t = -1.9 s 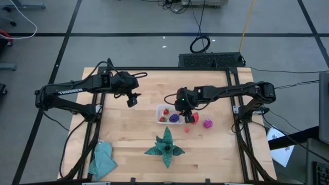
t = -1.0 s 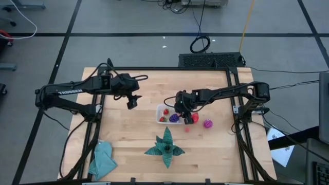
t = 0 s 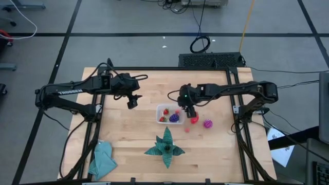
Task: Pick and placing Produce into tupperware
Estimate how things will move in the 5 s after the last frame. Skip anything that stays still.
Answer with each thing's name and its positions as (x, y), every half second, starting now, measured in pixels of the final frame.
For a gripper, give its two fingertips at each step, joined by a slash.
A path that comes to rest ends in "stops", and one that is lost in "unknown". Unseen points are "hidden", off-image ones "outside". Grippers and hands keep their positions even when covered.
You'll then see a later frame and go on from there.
robot's right gripper: (182, 109)/(181, 102) (189, 108)/(188, 102) (188, 107)/(187, 101) (187, 108)/(185, 102) (185, 109)/(184, 103) (184, 109)/(183, 103) (184, 110)/(183, 104) (184, 110)/(183, 104) (184, 109)/(184, 105) (185, 107)/(184, 104) (186, 105)/(185, 103)

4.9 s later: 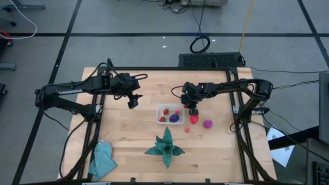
small red strawberry: hidden hidden hidden hidden hidden hidden (180, 108) (178, 112) (177, 114) stops
robot's right gripper: (185, 106)/(185, 104) (186, 104)/(186, 102) (187, 104)/(187, 102) (189, 99)/(189, 97) (189, 99)/(189, 97) (186, 101)/(186, 99) (181, 108)/(181, 106) (178, 114)/(178, 112) stops

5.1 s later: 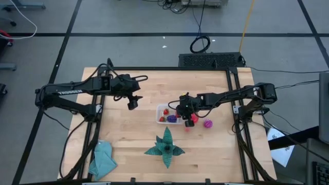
robot's right gripper: (178, 116)/(177, 113) (178, 117)/(177, 113) (180, 111)/(179, 106) (190, 111)/(190, 107) (196, 112)/(196, 108) (196, 112)/(196, 108) (195, 114)/(195, 104) (194, 118)/(195, 107) (199, 119)/(195, 108) (199, 120)/(193, 110) (198, 120)/(192, 110)

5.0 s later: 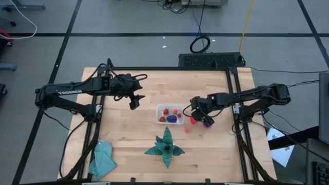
large pinkish-red fruit: (194, 118) (193, 118) (192, 117) (191, 117) (191, 116) (191, 115) (189, 108) (181, 107) (178, 112) stops
robot's right gripper: (198, 120)/(192, 110) (197, 121)/(191, 112) (195, 121)/(189, 112) (194, 120)/(190, 113) (193, 120)/(190, 113) (193, 119)/(190, 112) (191, 113)/(189, 105) (183, 111)/(181, 103) (180, 116)/(177, 108) (179, 118)/(176, 110) (178, 118)/(175, 111)

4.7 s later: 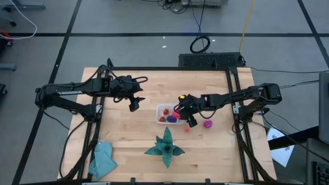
robot's right gripper: (179, 118)/(176, 110) (176, 118)/(174, 110) (176, 118)/(173, 111) (176, 119)/(173, 110) (174, 115)/(171, 107) (176, 108)/(174, 100) (198, 109)/(199, 100) (204, 117)/(207, 109) (206, 121)/(210, 113) (207, 123)/(211, 116) (207, 125)/(211, 118)

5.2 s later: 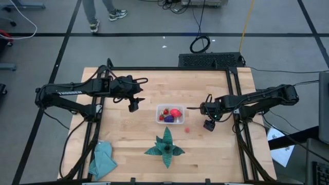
spiky magenta fruit: (208, 124) (208, 124) (208, 124) (208, 124) (208, 124) (208, 124) (207, 124) (206, 123) (198, 119) (186, 109) (179, 104)
robot's right gripper: (207, 125)/(210, 119) (206, 125)/(209, 119) (206, 126)/(209, 119) (207, 127)/(210, 120) (205, 127)/(209, 120) (205, 126)/(208, 121) (205, 126)/(208, 121) (203, 126)/(205, 120) (197, 122)/(199, 116) (185, 110)/(186, 104) (178, 106)/(178, 99)

